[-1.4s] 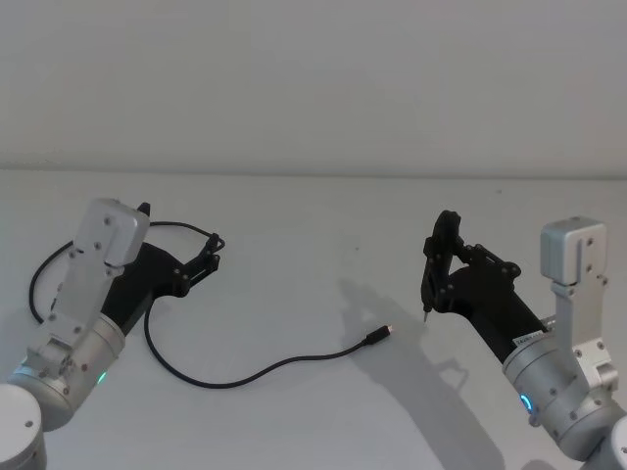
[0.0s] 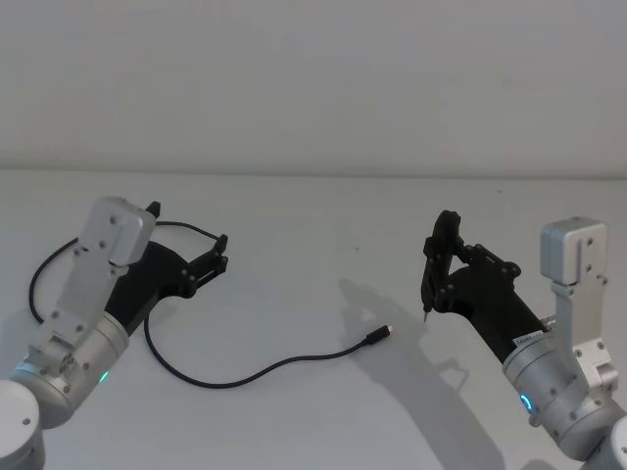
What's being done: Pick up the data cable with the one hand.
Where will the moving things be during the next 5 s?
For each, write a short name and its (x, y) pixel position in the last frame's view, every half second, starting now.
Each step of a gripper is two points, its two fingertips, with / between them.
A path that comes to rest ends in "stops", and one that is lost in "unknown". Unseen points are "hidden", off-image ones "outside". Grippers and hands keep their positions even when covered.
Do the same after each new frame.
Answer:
left gripper: (155, 205)/(223, 238) (177, 216)/(236, 259) (200, 228)/(248, 280) (218, 248)/(256, 304) (235, 268)/(268, 325) (254, 286)/(284, 342) (268, 298)/(297, 353) (278, 307)/(307, 361) (282, 315)/(310, 365) (289, 325)/(309, 360) (295, 329)/(308, 351)

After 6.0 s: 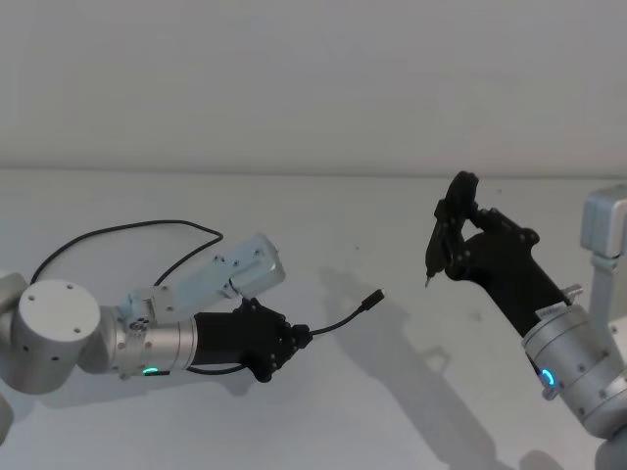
black voltage tester pen: (450, 224) (462, 204) (468, 197) (466, 201) (464, 203) (464, 202) (464, 200) (460, 202) stops
left gripper: (306, 330)/(310, 338) (308, 321)/(311, 329) (309, 315)/(312, 324) stops
right gripper: (443, 205)/(468, 207) (456, 184)/(480, 188) (464, 176)/(486, 181) (466, 179)/(484, 183) (464, 181)/(481, 184) (465, 180)/(481, 183) (466, 177)/(482, 181) (461, 179)/(478, 183) stops

